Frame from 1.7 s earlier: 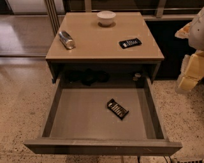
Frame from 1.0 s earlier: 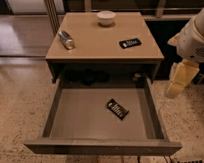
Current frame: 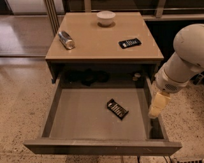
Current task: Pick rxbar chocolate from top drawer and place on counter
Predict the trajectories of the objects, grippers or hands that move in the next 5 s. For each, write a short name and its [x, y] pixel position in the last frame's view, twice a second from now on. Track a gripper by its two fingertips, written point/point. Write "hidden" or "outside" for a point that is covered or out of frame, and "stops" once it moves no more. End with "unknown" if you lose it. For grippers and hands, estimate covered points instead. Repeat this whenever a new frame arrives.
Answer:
robot gripper with yellow fingers: [152, 117]/[156, 76] [147, 115]/[152, 78] [138, 115]/[144, 79] [127, 115]/[134, 81] [120, 117]/[127, 85] [116, 120]/[122, 90] [115, 118]/[121, 90] [114, 113]/[122, 87] [111, 109]/[122, 85] [111, 112]/[122, 88] [110, 115]/[122, 92]

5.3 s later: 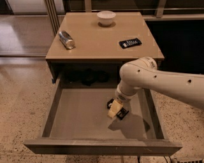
black chocolate rxbar: [118, 109] [118, 109] [118, 109] [118, 109] [118, 109] [118, 109] [118, 109] [117, 110] [117, 110] [117, 109] [119, 102]
robot gripper with yellow fingers: [110, 117]/[123, 94] [104, 121]/[118, 99] [104, 121]/[118, 100] [108, 120]/[122, 99] [109, 121]/[123, 100] [110, 123]/[123, 102] [111, 122]/[122, 104] [114, 118]/[119, 108] [115, 116]/[119, 109] [115, 115]/[119, 108] [118, 108]/[122, 100]

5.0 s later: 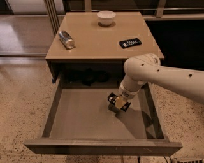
black chocolate rxbar: [119, 102] [119, 88] [116, 72] [112, 59] [110, 51] [106, 45] [100, 44] [93, 44] [92, 44] [92, 45] [91, 46]
robot gripper with yellow fingers: [118, 108]/[122, 100] [119, 92]/[122, 85] [117, 78]/[120, 70] [115, 66]/[117, 57] [112, 57]/[114, 49] [108, 51]/[110, 43] [103, 49]/[104, 42] [96, 49]/[97, 41] [95, 48]/[96, 41] [95, 49]/[96, 43] [93, 51]/[95, 44]

